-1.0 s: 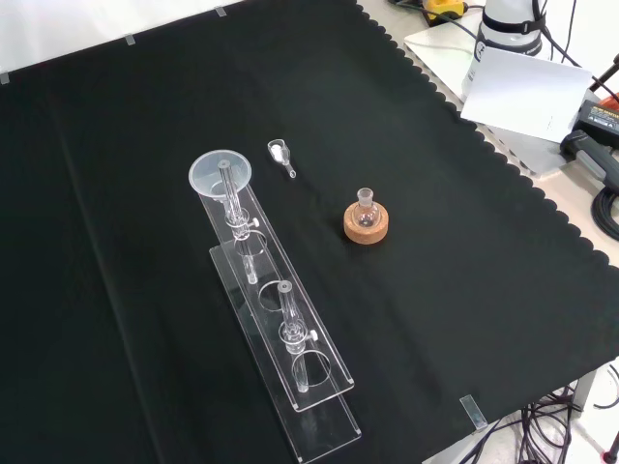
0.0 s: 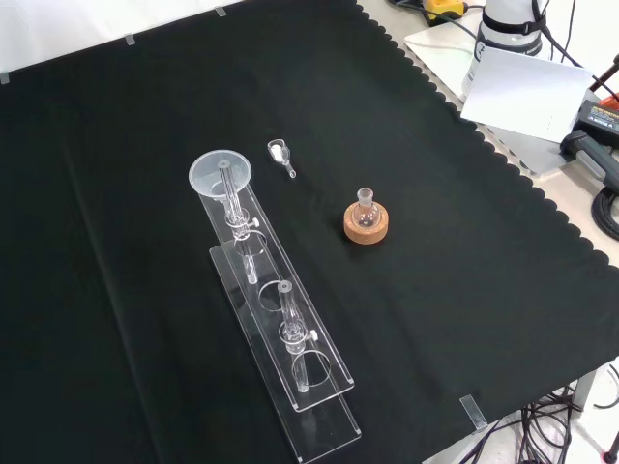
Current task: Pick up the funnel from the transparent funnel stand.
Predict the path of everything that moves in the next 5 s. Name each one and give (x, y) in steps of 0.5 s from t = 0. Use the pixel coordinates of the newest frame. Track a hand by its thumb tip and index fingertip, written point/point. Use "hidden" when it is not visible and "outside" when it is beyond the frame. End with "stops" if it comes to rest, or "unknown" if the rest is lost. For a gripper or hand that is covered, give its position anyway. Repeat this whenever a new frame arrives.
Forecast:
white five-fingered robot hand: outside outside (349, 54)/(237, 28) (339, 95)/(227, 81) (329, 119)/(216, 108) (309, 143)/(199, 133) (292, 158)/(184, 154) (275, 173)/(169, 174) (263, 182)/(158, 186) (265, 176)/(163, 181) (274, 178)/(172, 186)

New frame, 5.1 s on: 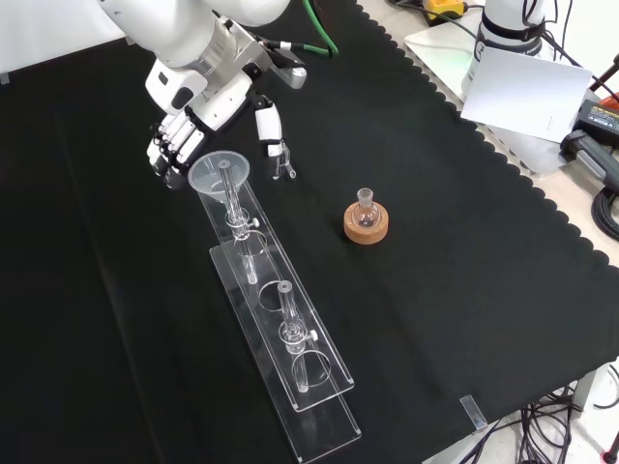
translucent plastic funnel: (220, 179) (220, 179) (220, 179) (219, 179) (218, 179) (216, 179) (216, 177) (217, 170) (218, 163) (222, 147) (227, 130)
white five-fingered robot hand: (276, 179)/(174, 188) (273, 184)/(172, 193) (267, 186)/(167, 195) (264, 187)/(165, 196) (262, 189)/(163, 197) (259, 188)/(167, 196) (258, 184)/(175, 192) (259, 178)/(177, 183) (261, 171)/(180, 173) (266, 157)/(184, 156) (272, 144)/(187, 138)

